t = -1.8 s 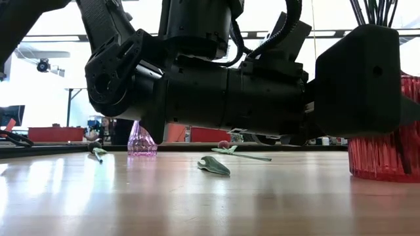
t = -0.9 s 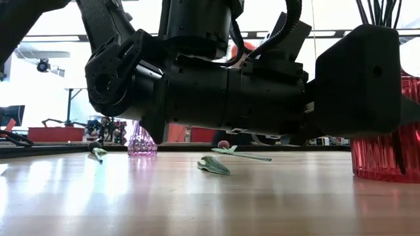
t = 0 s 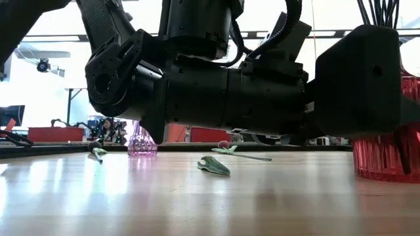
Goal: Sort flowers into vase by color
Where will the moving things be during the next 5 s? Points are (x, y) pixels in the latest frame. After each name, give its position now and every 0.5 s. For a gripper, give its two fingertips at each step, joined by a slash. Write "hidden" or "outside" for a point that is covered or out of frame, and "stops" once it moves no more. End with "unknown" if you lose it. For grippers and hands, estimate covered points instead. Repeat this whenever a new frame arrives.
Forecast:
robot's left gripper: (353, 122)/(417, 111) (353, 122)/(418, 111) (353, 121)/(418, 111) (354, 118)/(419, 105) (356, 96)/outside (309, 72)/(355, 55) (193, 70)/(208, 38) (80, 114)/(107, 112) (83, 120)/(107, 125) (82, 136)/(106, 141) (74, 151)/(91, 155)

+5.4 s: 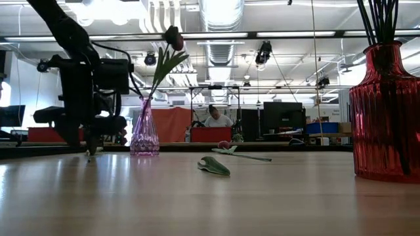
dark purple tulip: (93, 151) (84, 151) (81, 116) (104, 52) (117, 15) (125, 17) (141, 34) (145, 43) (146, 47) (147, 50) (146, 57)
robot's left gripper: (78, 153)/(91, 155) (80, 157)/(80, 157) (84, 117)/(84, 117) (104, 57)/(104, 57) outside outside (142, 9)/(142, 9) (149, 22)/(149, 22) (148, 25)/(148, 25) (151, 29)/(151, 29) (150, 30)/(152, 28)

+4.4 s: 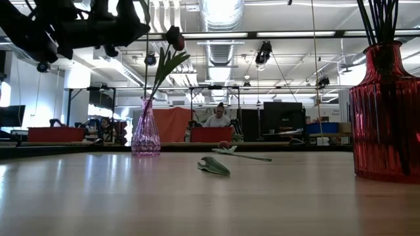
red ribbed glass vase: (390, 116) (390, 116) (390, 116) (390, 116) (390, 116) (390, 116) (390, 116) (386, 117) (379, 118) stops
dark purple tulip: (147, 49) (147, 55) (146, 63) (147, 73) (147, 80) stops
robot's left gripper: (151, 28)/(151, 28) (151, 30)/(152, 28) (150, 33)/(154, 29) (151, 48)/(160, 39) (142, 69)/(152, 57) (141, 66)/(140, 43) (110, 91)/(109, 60) (97, 99)/(92, 67) (96, 98)/(87, 69) stops
robot's right gripper: outside outside outside outside outside outside outside/(413, 6) outside outside outside outside

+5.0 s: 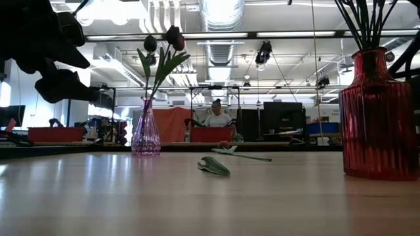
green-stemmed flower: hidden hidden hidden (374, 23) hidden hidden hidden hidden (406, 14) (414, 17) (419, 20)
robot's left gripper: (96, 98)/(87, 69) (96, 98)/(87, 69) (96, 98)/(87, 68) (105, 76)/(90, 40) (129, 37)/outside (202, 14)/outside (272, 35)/(307, 11) (301, 61)/(349, 29) (303, 77)/(351, 46) (339, 116)/(404, 96) (330, 119)/(393, 99)
robot's right gripper: outside outside outside (372, 14)/(372, 14) outside outside outside outside outside outside outside

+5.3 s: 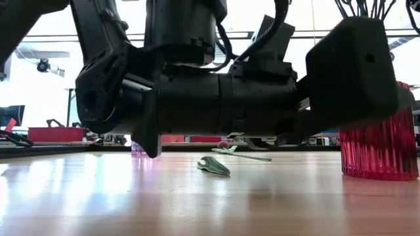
green-stemmed flower: hidden hidden hidden hidden hidden hidden (411, 8) (400, 7) (390, 7) (383, 7) (378, 7)
robot's left gripper: (341, 118)/(408, 98) (346, 119)/(414, 101) (353, 119)/(418, 104) (355, 118)/(409, 106) (356, 119)/(406, 108) (356, 121)/(406, 113) (356, 124)/(406, 117) (356, 126)/(406, 121) (355, 133)/(405, 129) stops

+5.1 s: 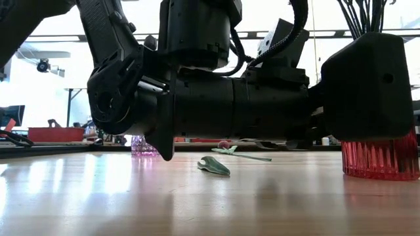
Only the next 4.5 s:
green-stemmed flower: (377, 7) (377, 8) (376, 10) (375, 13) (375, 16) (373, 18) (371, 20) (381, 21) (393, 20) (400, 20)
robot's left gripper: (356, 134)/(407, 129) (356, 134)/(407, 129) (356, 134)/(407, 129) (356, 134)/(407, 129) (356, 134)/(406, 129) (355, 134)/(405, 129) (355, 134)/(405, 130) (354, 132)/(404, 128) (358, 131)/(411, 126) (349, 140)/(409, 136)
robot's right gripper: outside outside outside outside (377, 7)/(377, 7) outside outside outside outside outside

